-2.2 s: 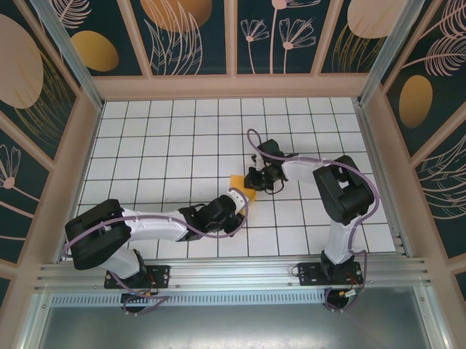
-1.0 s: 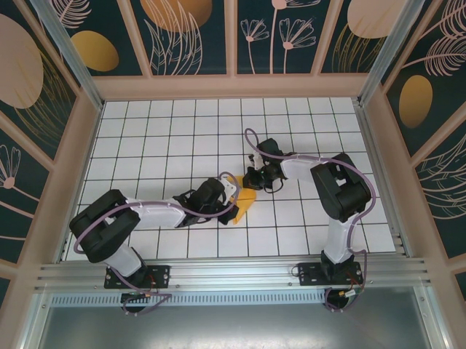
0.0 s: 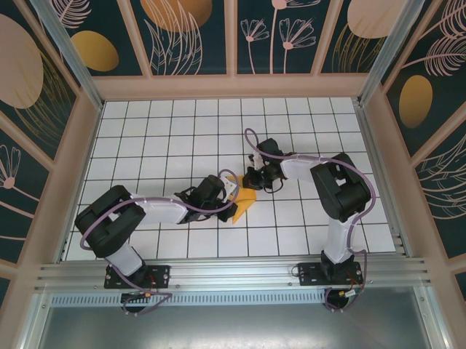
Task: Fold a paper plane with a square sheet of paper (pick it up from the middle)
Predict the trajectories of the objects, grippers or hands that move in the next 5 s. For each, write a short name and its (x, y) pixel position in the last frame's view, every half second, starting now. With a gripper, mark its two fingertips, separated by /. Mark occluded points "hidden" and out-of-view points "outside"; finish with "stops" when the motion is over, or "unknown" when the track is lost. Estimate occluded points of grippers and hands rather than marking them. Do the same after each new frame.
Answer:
robot's right gripper: (244, 187)/(244, 187) (243, 187)/(243, 187) (243, 187)/(243, 187) (243, 187)/(243, 187) (245, 185)/(247, 186) (251, 187)/(252, 188) (242, 198)/(242, 198) stops

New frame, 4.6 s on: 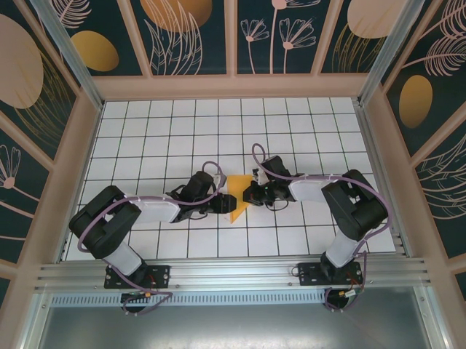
robot's right gripper: (243, 200)/(243, 200) (243, 200)/(243, 200) (243, 200)/(243, 200) (241, 198)/(243, 198) (242, 183)/(243, 183) (244, 185)/(245, 185) (244, 185)/(245, 185) (244, 184)/(246, 184) (240, 201)/(241, 201) stops

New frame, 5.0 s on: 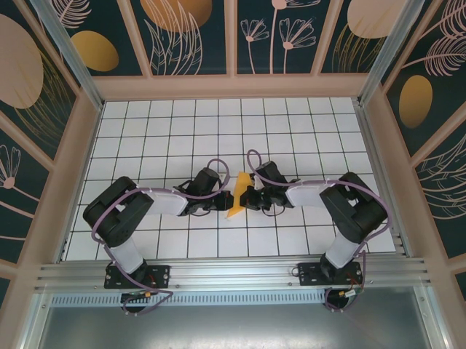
robot's right gripper: (240, 204)/(241, 204) (251, 203)/(251, 203) (254, 197)/(255, 197) (256, 198)/(256, 198) (258, 196)/(259, 196) (243, 203)/(243, 203) (242, 204)/(242, 204) (239, 207)/(239, 207) (236, 209)/(236, 209) stops

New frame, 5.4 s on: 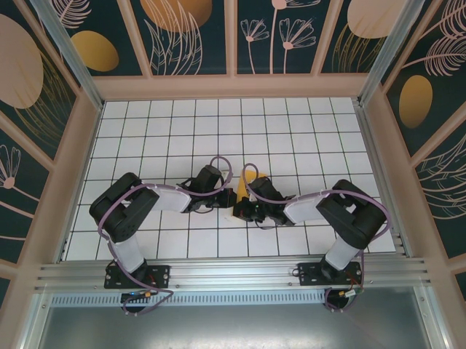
robot's left gripper: (236, 201)/(236, 201) (236, 201)/(237, 201) (237, 200)/(237, 200) (231, 197)/(238, 197) (239, 205)/(239, 205) (240, 210)/(241, 210) (234, 212)/(235, 212) (232, 204)/(235, 204) stops
robot's right gripper: (233, 213)/(234, 213) (250, 191)/(250, 191) (248, 195)/(248, 195) (247, 193)/(247, 193) (246, 193)/(246, 193) (245, 192)/(246, 192) (245, 192)/(245, 192) (245, 192)/(245, 192) (245, 192)/(245, 193) (241, 198)/(241, 198) (250, 195)/(250, 195)

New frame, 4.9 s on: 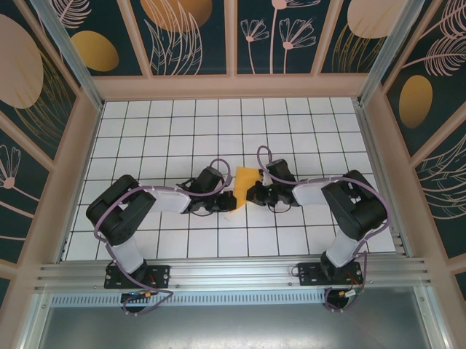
robot's left gripper: (235, 206)/(235, 206) (234, 206)/(234, 206) (227, 190)/(231, 189) (230, 195)/(230, 195) (229, 198)/(229, 198) (225, 197)/(230, 196) (223, 203)/(232, 204) (224, 200)/(232, 203) (223, 199)/(228, 201) stops
robot's right gripper: (247, 198)/(247, 198) (262, 187)/(262, 188) (258, 183)/(264, 186) (247, 191)/(255, 195) (243, 191)/(250, 194) (241, 191)/(242, 191) (240, 190)/(240, 190) stops

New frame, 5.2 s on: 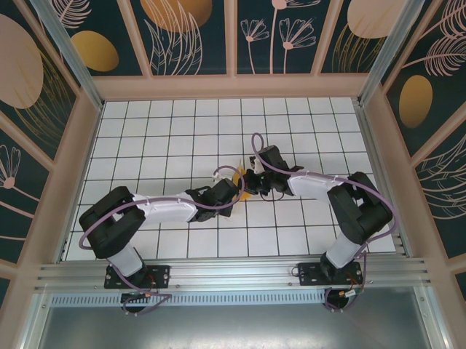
robot's right gripper: (238, 187)/(238, 188) (237, 187)/(238, 187) (243, 179)/(251, 182) (241, 186)/(245, 187) (231, 186)/(233, 187) (229, 184)/(231, 185) (229, 184)/(231, 185) (230, 185)/(232, 186) (239, 189)/(241, 190) (240, 193)/(242, 193) (240, 193)/(242, 194)

